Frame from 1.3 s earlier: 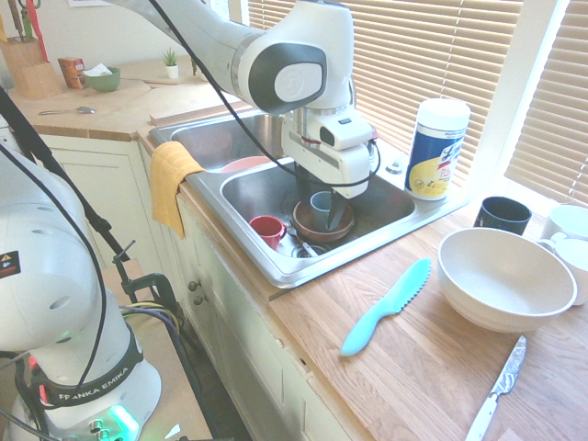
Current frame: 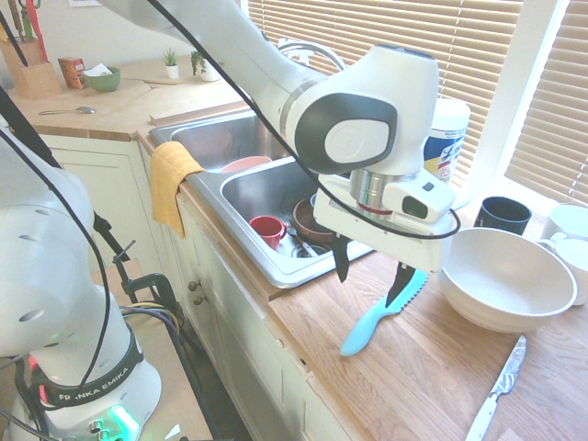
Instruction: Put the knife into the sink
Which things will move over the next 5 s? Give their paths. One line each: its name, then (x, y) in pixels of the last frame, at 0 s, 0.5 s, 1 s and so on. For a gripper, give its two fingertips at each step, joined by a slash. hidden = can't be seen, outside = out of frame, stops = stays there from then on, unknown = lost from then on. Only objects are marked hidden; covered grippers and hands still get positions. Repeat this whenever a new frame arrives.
light blue plastic knife: (386, 306) (386, 306) (386, 306) (385, 306) (381, 303) (378, 296) (378, 249) (365, 205) (337, 188) (324, 208) (321, 227)
gripper: (389, 301)/(346, 278) (406, 323)/(363, 299) (405, 323)/(363, 298) (393, 318)/(366, 301) (384, 310)/(369, 302) (377, 301)/(370, 297) (383, 244)/(376, 240) (369, 203)/(362, 200) (337, 186)/(331, 184) (320, 209)/(316, 206) (317, 226)/(314, 224)

